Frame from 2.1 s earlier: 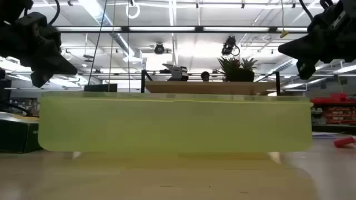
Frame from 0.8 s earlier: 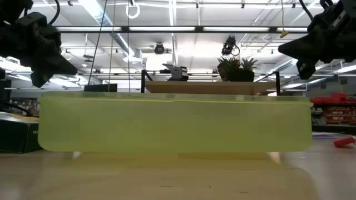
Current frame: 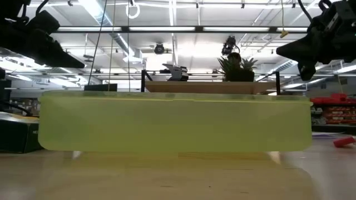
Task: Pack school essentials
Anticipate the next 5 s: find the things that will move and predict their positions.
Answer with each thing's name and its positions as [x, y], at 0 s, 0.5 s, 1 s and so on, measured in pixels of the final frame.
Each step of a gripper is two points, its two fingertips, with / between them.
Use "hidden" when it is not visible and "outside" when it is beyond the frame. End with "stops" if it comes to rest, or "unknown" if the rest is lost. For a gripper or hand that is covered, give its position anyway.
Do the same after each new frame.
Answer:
robot's right gripper: [276, 52]/[276, 53] [273, 52]/[273, 53] [273, 55]/[273, 56] [276, 56]/[276, 58] [268, 55]/[266, 65] [259, 62]/[258, 74] [261, 69]/[266, 81] [275, 67]/[276, 77] outside outside outside

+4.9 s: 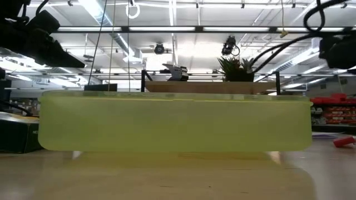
orange pencil: hidden hidden hidden hidden hidden hidden hidden [352, 121] [350, 108] [348, 97] [342, 85]
robot's right gripper: outside outside outside outside outside outside outside outside outside [345, 99]/[347, 98] [300, 83]/[301, 83]

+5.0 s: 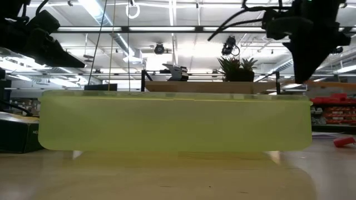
translucent yellow-green pencil box: [175, 122] [175, 122] [175, 122] [175, 122] [175, 121] [175, 121] [194, 120] [196, 119] [200, 118] [209, 120] [209, 120]
orange pencil: [342, 85] [311, 76] [277, 84] [245, 85] [213, 86] [181, 87] [185, 104] [188, 107] [189, 107] hidden hidden
robot's right gripper: [300, 83]/[301, 83] [262, 69]/[263, 70] [231, 73]/[231, 74] [199, 64]/[199, 66] [167, 39]/[167, 41] [156, 69]/[156, 70] [160, 94]/[160, 95] [163, 96]/[163, 97] [165, 97]/[164, 98] [170, 98]/[168, 101] [170, 98]/[168, 101]

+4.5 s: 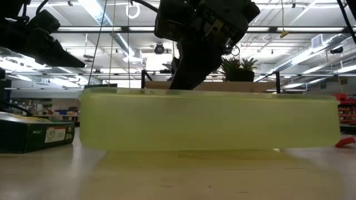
robot's right gripper: [170, 98]/[168, 101] [170, 98]/[168, 101] [175, 83]/[174, 87] [189, 75]/[187, 80] [210, 62]/[206, 68] [256, 75]/[250, 80] [280, 78]/[270, 86] [296, 86]/[283, 91] [309, 88]/[294, 93] [333, 92]/[325, 101] [345, 92]/[346, 102]

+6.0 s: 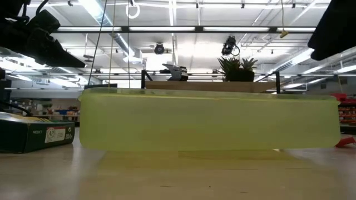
robot's right gripper: [310, 51]/[313, 60] [306, 70]/[311, 76] [316, 90]/[319, 98] [349, 116]/[350, 121] outside outside outside outside outside outside/[354, 134] [328, 118]/[325, 118]

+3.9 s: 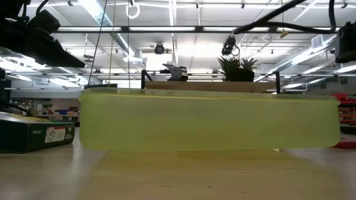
pale pink pen: hidden hidden hidden [338, 97] [301, 84] [265, 76] [232, 74] [216, 84] hidden hidden hidden
robot's right gripper: outside outside [334, 123]/[332, 122] [299, 100]/[296, 100] [261, 85]/[259, 85] [227, 74]/[226, 75] [201, 67]/[200, 68] [188, 70]/[186, 72] [195, 85]/[193, 87] [190, 75]/[187, 78] [233, 80]/[228, 86]

